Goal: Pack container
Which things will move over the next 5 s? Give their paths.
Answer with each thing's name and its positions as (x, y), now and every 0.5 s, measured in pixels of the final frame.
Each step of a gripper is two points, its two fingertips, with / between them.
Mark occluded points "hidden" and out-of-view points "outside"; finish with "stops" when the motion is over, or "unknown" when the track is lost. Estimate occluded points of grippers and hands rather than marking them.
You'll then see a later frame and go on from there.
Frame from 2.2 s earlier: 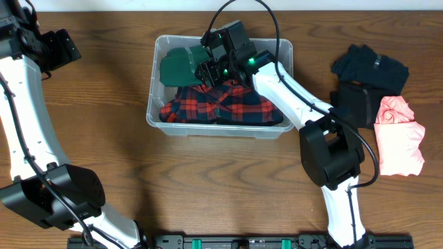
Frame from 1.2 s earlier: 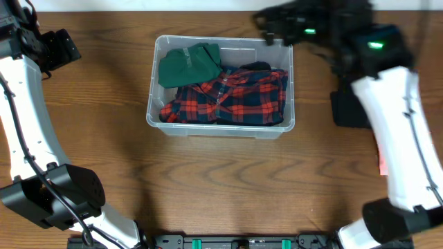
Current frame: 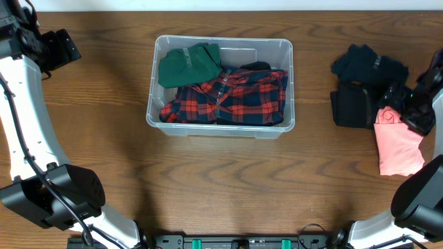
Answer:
pink folded garment: (399, 137) (399, 137) (399, 137) (399, 137) (392, 129) (357, 92) (322, 54) (290, 26) (288, 30) (264, 36) (251, 45)
robot's right gripper: (383, 109)/(410, 128) (373, 124)/(408, 137) (378, 132)/(417, 135) (374, 141)/(409, 140) (394, 140)/(397, 140) (394, 114)/(394, 114) (355, 32)/(355, 33) (295, 18)/(295, 19) (286, 24)/(286, 25) (256, 30)/(256, 31) (248, 38)/(248, 38)

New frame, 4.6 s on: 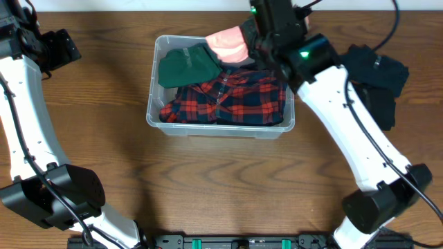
pink folded garment: (258, 37) (249, 47) (249, 50) (249, 54) (250, 56) (255, 53) (256, 53) (256, 54) stops
robot's right gripper: (251, 32)/(251, 33) (248, 40)/(248, 40) (244, 41)/(244, 42) (248, 47)/(248, 48) (249, 45)/(251, 54) (241, 39)/(245, 48) (235, 35)/(249, 32) (260, 25)/(270, 24) (255, 43)/(263, 43) (253, 55)/(260, 55) (250, 53)/(260, 53)

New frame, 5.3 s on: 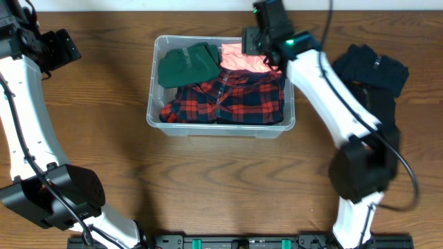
black taped garment: (363, 107) (363, 107) (363, 107) (363, 107) (363, 107) (360, 104) (352, 90) (313, 78) (267, 67) (223, 61) (200, 72)
robot's right gripper: (246, 34)/(272, 34) (336, 40)/(374, 56) (392, 75)/(428, 90) (374, 108)/(403, 116) (368, 105)/(391, 111) (376, 104)/(377, 105) (364, 93)/(365, 94) (361, 52)/(363, 52) (289, 47)/(290, 48) (234, 58)/(236, 59) (216, 69)/(218, 69)

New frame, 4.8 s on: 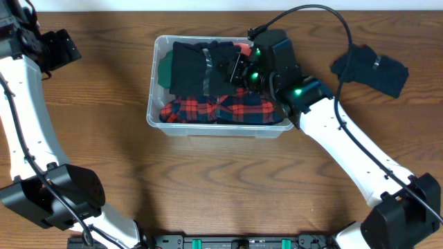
black taped garment: (204, 69) (195, 76) (190, 90) (185, 95) stops
robot's right gripper: (220, 66)/(222, 66) (210, 72)/(212, 72) (203, 83)/(205, 84) (197, 89)/(199, 90) (187, 87)/(206, 91) (203, 82)/(227, 82) (206, 67)/(235, 56) (188, 82)/(212, 67) (187, 99)/(209, 86) (185, 99)/(208, 86) (206, 57)/(241, 45)

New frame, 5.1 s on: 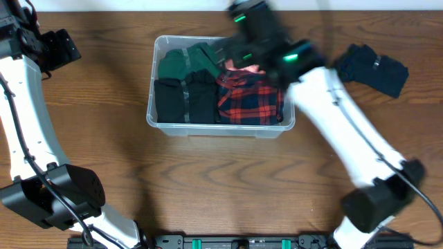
navy taped garment: (371, 70) (371, 70) (371, 70) (370, 70) (364, 68) (359, 61) (363, 37) (336, 27) (276, 45) (252, 70) (249, 89)
robot's right gripper: (228, 43)/(265, 34) (360, 28)/(398, 39) (421, 46)/outside (393, 69)/(416, 81) (386, 74)/(399, 80) (379, 73)/(379, 73) (400, 33)/(400, 33) (361, 20)/(361, 20) (296, 36)/(296, 36) (267, 58)/(267, 58) (265, 84)/(265, 84)

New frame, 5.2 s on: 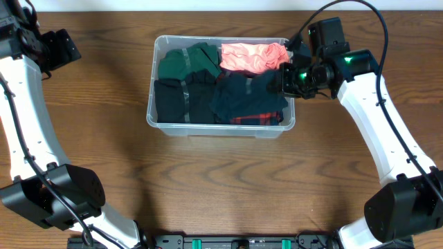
robot's right gripper: (272, 88)/(272, 88) (274, 88)/(300, 88) (287, 72)/(291, 71) (285, 83)/(285, 83) (285, 94)/(285, 94) (281, 104)/(281, 104) (280, 105)/(280, 105) (290, 66)/(297, 65) (328, 73)/(371, 75) (342, 90)/(388, 94) (344, 63)/(390, 66)

